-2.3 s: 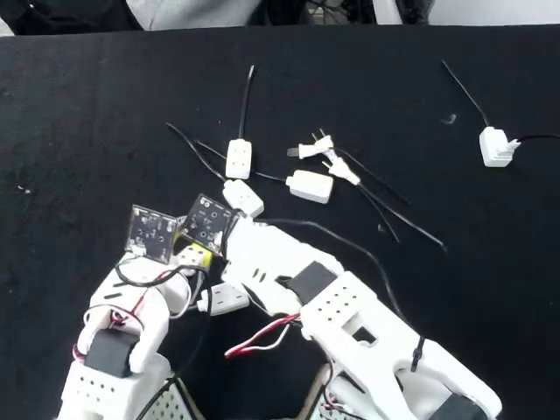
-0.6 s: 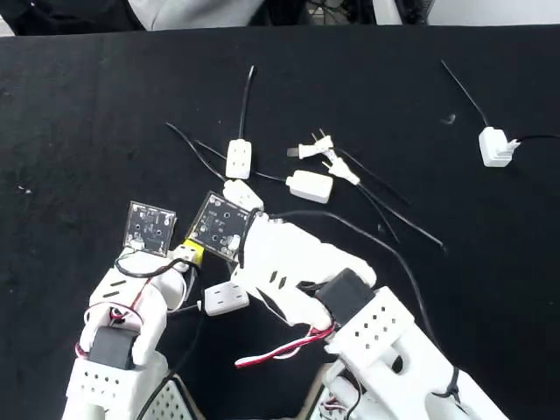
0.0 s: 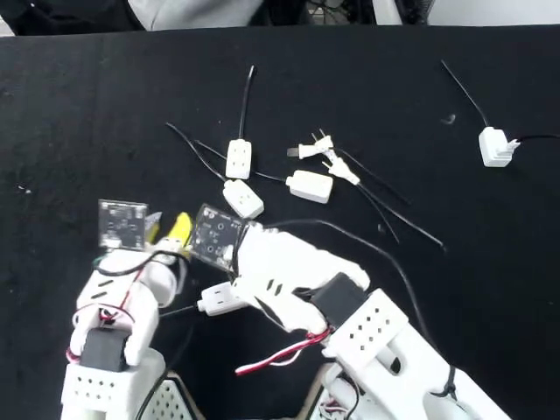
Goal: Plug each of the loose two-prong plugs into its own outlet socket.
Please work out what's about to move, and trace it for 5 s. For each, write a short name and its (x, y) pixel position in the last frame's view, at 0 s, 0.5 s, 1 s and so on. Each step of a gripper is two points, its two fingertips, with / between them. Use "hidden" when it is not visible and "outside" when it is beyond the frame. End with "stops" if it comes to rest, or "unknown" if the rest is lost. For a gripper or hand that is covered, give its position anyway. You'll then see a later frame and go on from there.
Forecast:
left gripper: (160, 213)/(184, 213) (180, 217)/(201, 222) (183, 219)/(204, 224) (183, 218)/(204, 224) (183, 218)/(204, 224) (183, 218)/(203, 224) (146, 220)/(171, 220) (139, 243)/(156, 246) (126, 260)/(141, 261) (114, 273)/(128, 273) (114, 273)/(128, 273)
right gripper: (242, 288)/(245, 276) (236, 293)/(240, 281) (236, 293)/(239, 280) (235, 291)/(239, 279) (235, 291)/(239, 278) (235, 291)/(239, 278) (245, 289)/(249, 277) (252, 295)/(253, 282) (257, 296)/(257, 283) (261, 296)/(259, 283) (254, 292)/(251, 279)

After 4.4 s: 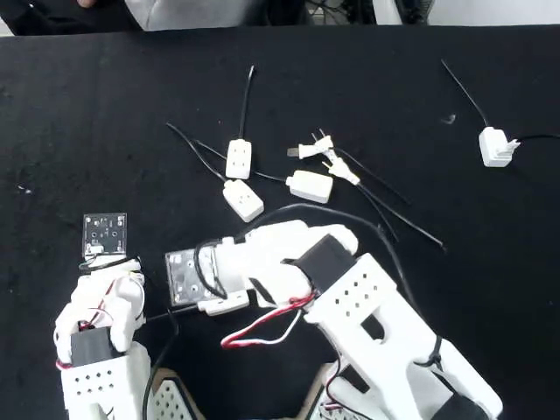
right gripper: (262, 297)/(260, 283) (255, 292)/(252, 280) (249, 291)/(244, 279) (244, 294)/(240, 282) (243, 295)/(239, 283) (241, 292)/(237, 280) (237, 290)/(232, 277) (235, 290)/(230, 277) (235, 290)/(230, 277) (236, 288)/(231, 276) (239, 285)/(235, 273)

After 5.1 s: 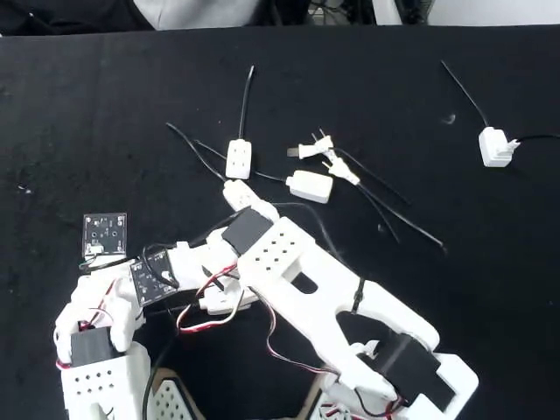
right gripper: (240, 284)/(235, 272) (242, 292)/(238, 280) (244, 297)/(239, 285) (242, 295)/(238, 283) (244, 294)/(240, 282) (245, 295)/(241, 283) (246, 299)/(242, 286) (250, 301)/(244, 289) (253, 296)/(248, 284) (252, 299)/(247, 287) (251, 301)/(246, 289)

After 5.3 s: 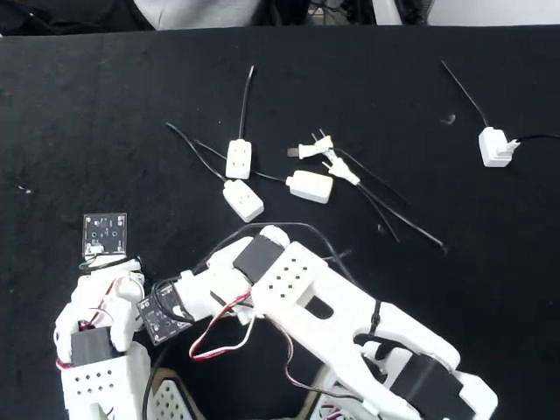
white two-prong plug with black cord: hidden hidden hidden hidden hidden hidden hidden (296, 245) (277, 273) (275, 280) hidden
right gripper: (250, 303)/(245, 291) (249, 305)/(244, 293) (239, 299)/(233, 287) (246, 292)/(241, 281) (253, 290)/(253, 277) (259, 274)/(265, 263) (276, 267)/(282, 255) (300, 255)/(307, 243) (286, 279)/(287, 265) (286, 285)/(287, 271) (283, 295)/(285, 282)

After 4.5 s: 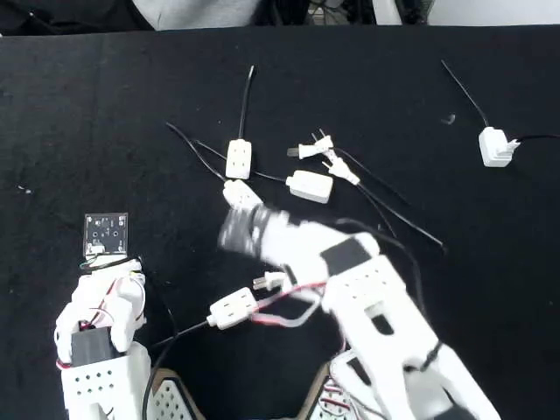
white two-prong plug with black cord: (275, 280) hidden hidden hidden (275, 265) (274, 271) (274, 273) (274, 274) hidden hidden hidden
left gripper: (114, 273)/(128, 273) (114, 273)/(128, 273) (114, 273)/(128, 273) (114, 273)/(128, 273) (114, 273)/(128, 273) (114, 273)/(128, 273) (114, 273)/(128, 273) (114, 272)/(128, 272) (115, 269)/(128, 269) (130, 212)/(140, 212) (191, 185)/(198, 186)
right gripper: (286, 285)/(287, 271) (283, 295)/(285, 282) (281, 301)/(284, 288) (281, 289)/(285, 274) (281, 280)/(285, 263) (280, 282)/(285, 267) (280, 284)/(284, 269) (279, 285)/(283, 269) (279, 274)/(284, 261) (263, 261)/(271, 251) (259, 258)/(268, 249)

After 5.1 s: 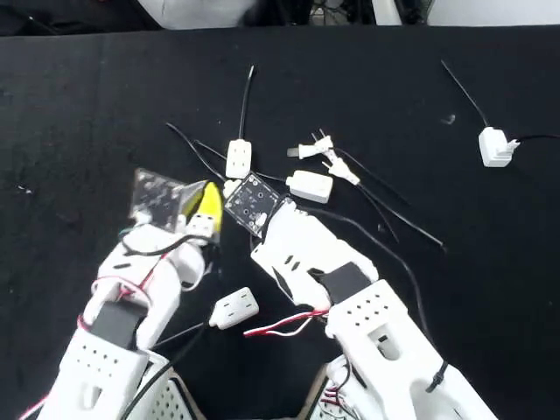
left gripper: (206, 182)/(212, 183) (216, 190)/(222, 192) (227, 198)/(233, 200) (237, 207)/(243, 209) (234, 195)/(240, 198) (228, 186)/(234, 188) (220, 186)/(225, 188) (218, 182)/(223, 183) (226, 182)/(231, 183) (240, 192)/(245, 196) (234, 194)/(239, 197)

